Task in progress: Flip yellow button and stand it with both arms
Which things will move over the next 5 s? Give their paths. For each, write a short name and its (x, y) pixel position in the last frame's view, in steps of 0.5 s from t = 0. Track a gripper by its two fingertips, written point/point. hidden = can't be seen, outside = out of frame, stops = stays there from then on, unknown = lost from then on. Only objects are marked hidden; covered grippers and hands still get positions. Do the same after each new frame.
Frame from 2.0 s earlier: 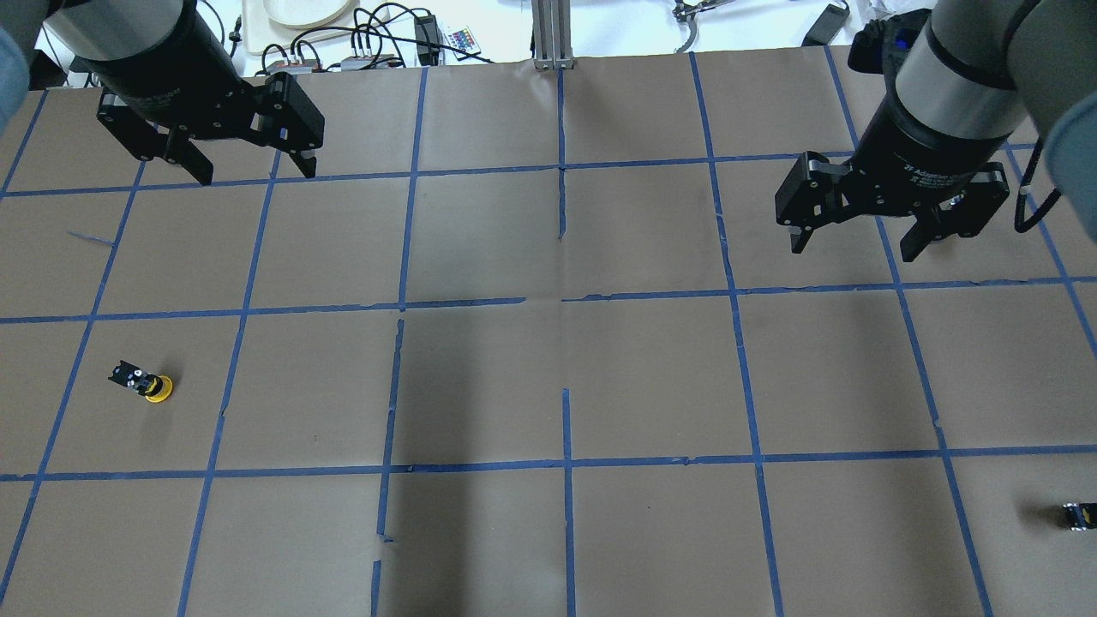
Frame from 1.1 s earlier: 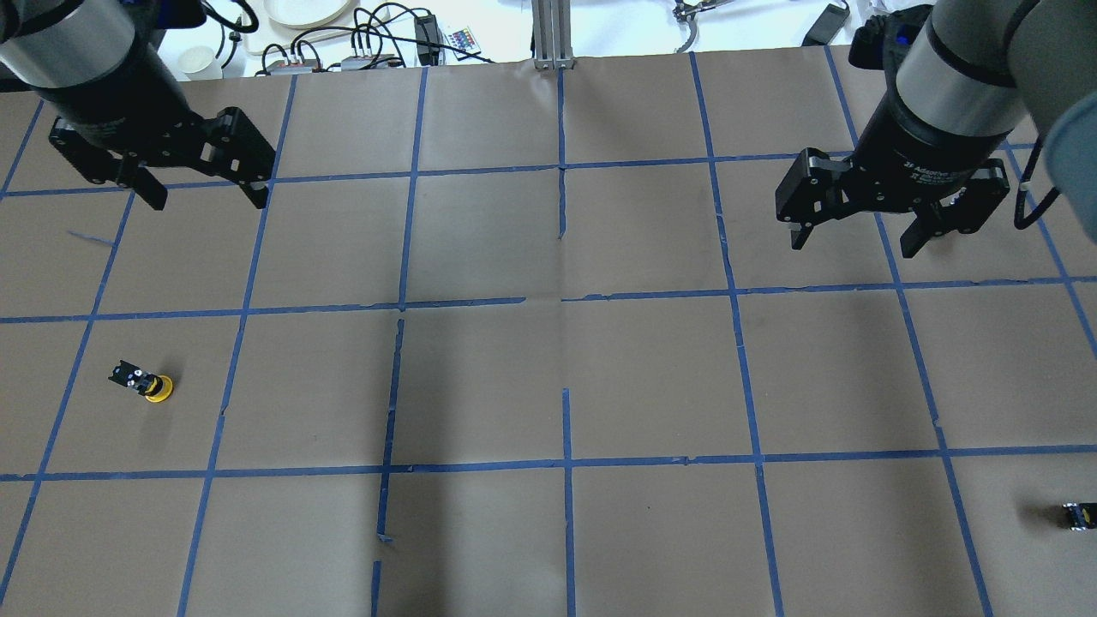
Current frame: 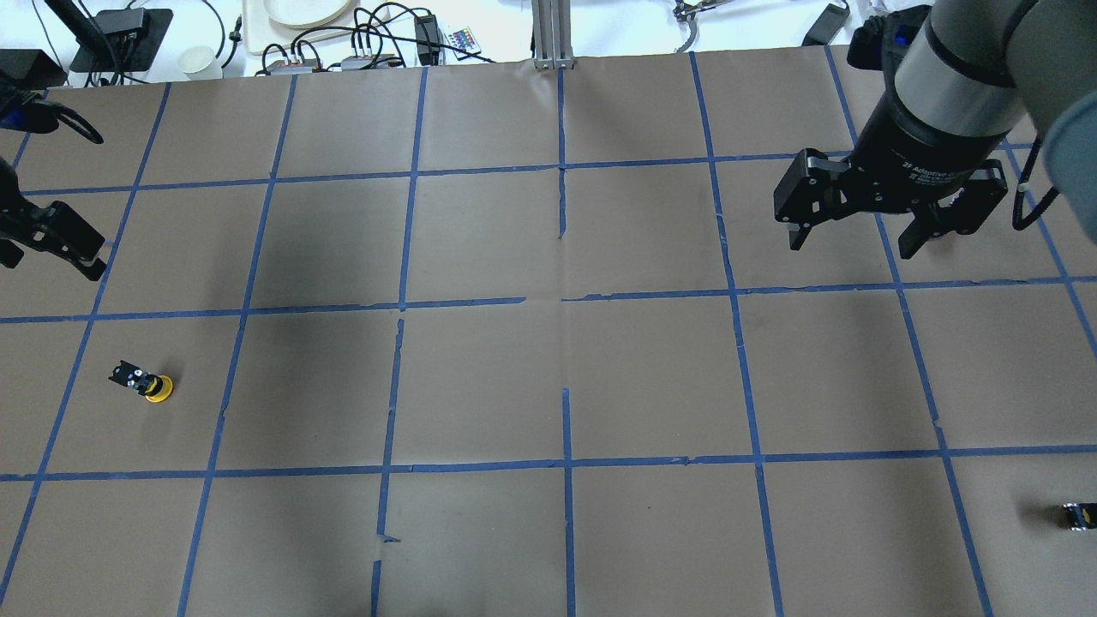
yellow push button: (142, 382) (142, 382) (142, 382) (142, 382) (142, 382) (142, 382) (153, 367) (171, 340) (216, 302) (305, 238) (387, 157)
robot's left gripper: (17, 262)/(95, 273) (40, 293)/(106, 310) (66, 337)/(119, 358) (91, 354)/(138, 378) (105, 366)/(151, 389) (117, 376)/(152, 393) (119, 373)/(140, 384) (123, 345)/(146, 355) (191, 301)/(208, 301) (293, 260)/(299, 246) (405, 186)/(403, 159)
robot's right gripper: (798, 244)/(898, 251) (796, 244)/(897, 252) (795, 245)/(895, 253) (795, 245)/(895, 253) (795, 245)/(895, 253) (793, 245)/(894, 253) (793, 245)/(893, 253) (791, 243)/(891, 252) (778, 229)/(870, 268) (790, 168)/(845, 256) (757, 98)/(780, 199)

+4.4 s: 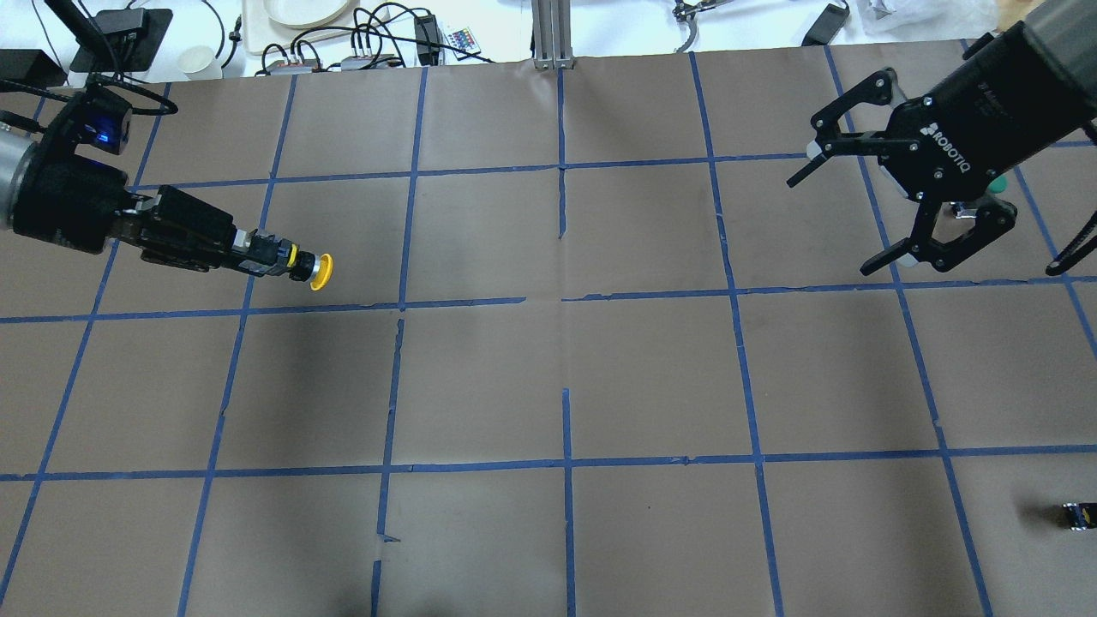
yellow push button: (283, 260) (365, 179) (446, 98) hidden hidden hidden hidden hidden hidden hidden (528, 0)
robot's left gripper: (269, 268)/(279, 258) (365, 212)/(363, 188) (469, 124)/(463, 90) (469, 9)/outside outside outside outside outside outside outside (514, 4)/outside
robot's right gripper: (791, 188)/(857, 267) (768, 113)/(797, 211) (735, 72)/(749, 174) (701, 41)/(707, 143) outside/(681, 90) outside/(638, 36) outside/(608, 23) outside/(575, 30) outside/(571, 27) outside/(564, 19) outside/(544, 27)

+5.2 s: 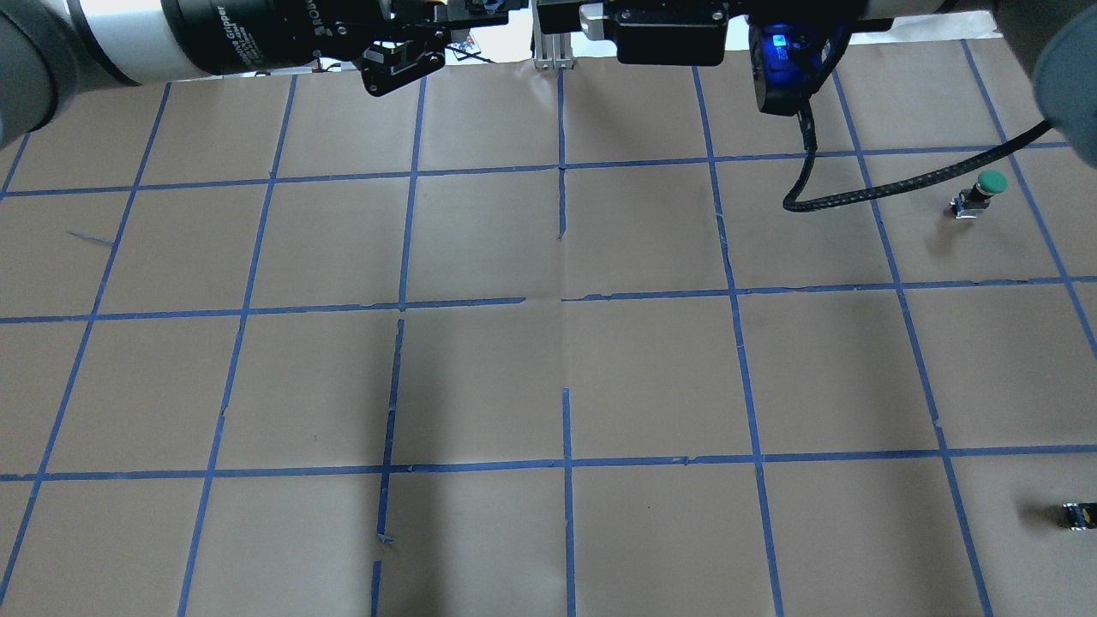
yellow push button: (528, 0) hidden hidden hidden (716, 63) (785, 164) (919, 265) (998, 284) (1033, 302) (1039, 318) (1031, 326)
robot's left gripper: (514, 5)/outside (516, 7)/outside (502, 44)/outside (467, 71)/outside (422, 95)/outside (340, 170)/(403, 126) (281, 178)/(367, 174) (248, 184)/(338, 187) (235, 175)/(326, 181) (231, 183)/(317, 187) (233, 194)/(322, 188)
robot's right gripper: outside/(540, 23) outside/(532, 10) outside/(539, 2) outside outside/(707, 39) (764, 167)/(786, 200) (908, 257)/(938, 264) (1000, 284)/(1019, 270) (1037, 312)/(1046, 287) (1038, 328)/(1041, 304) (1030, 336)/(1031, 311)

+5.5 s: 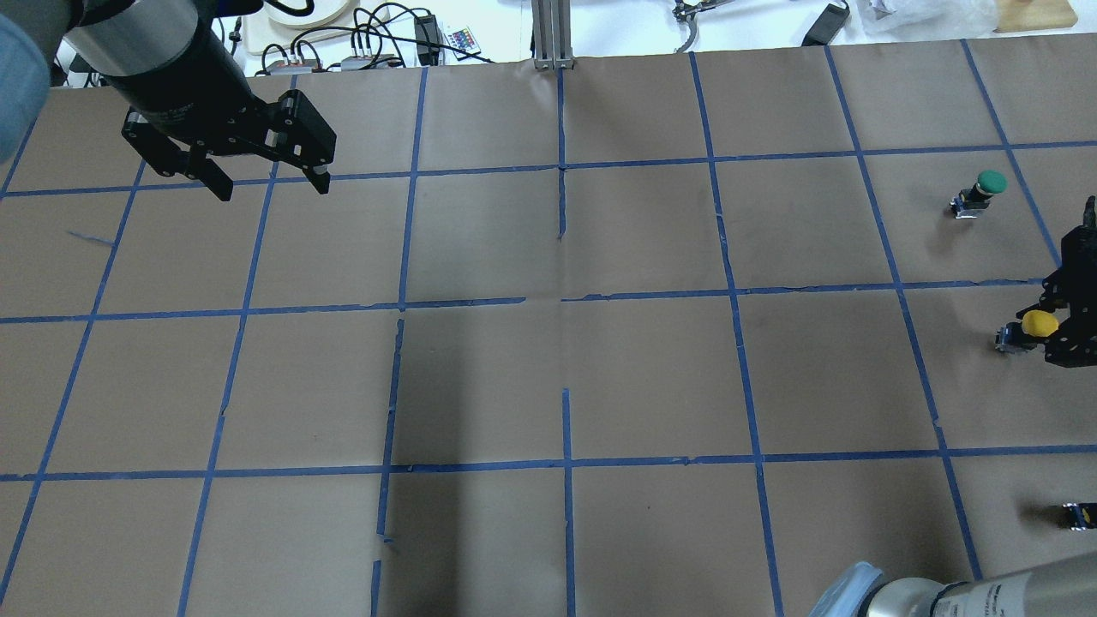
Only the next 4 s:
robot's right gripper: (1026, 342)/(1026, 317) (1022, 346)/(1021, 320) (1037, 351)/(1040, 297) (1059, 315)/(1095, 265) (990, 265)/(1069, 250) (918, 226)/(1015, 240) (819, 263)/(924, 274) (797, 269)/(902, 284) (794, 271)/(899, 287)

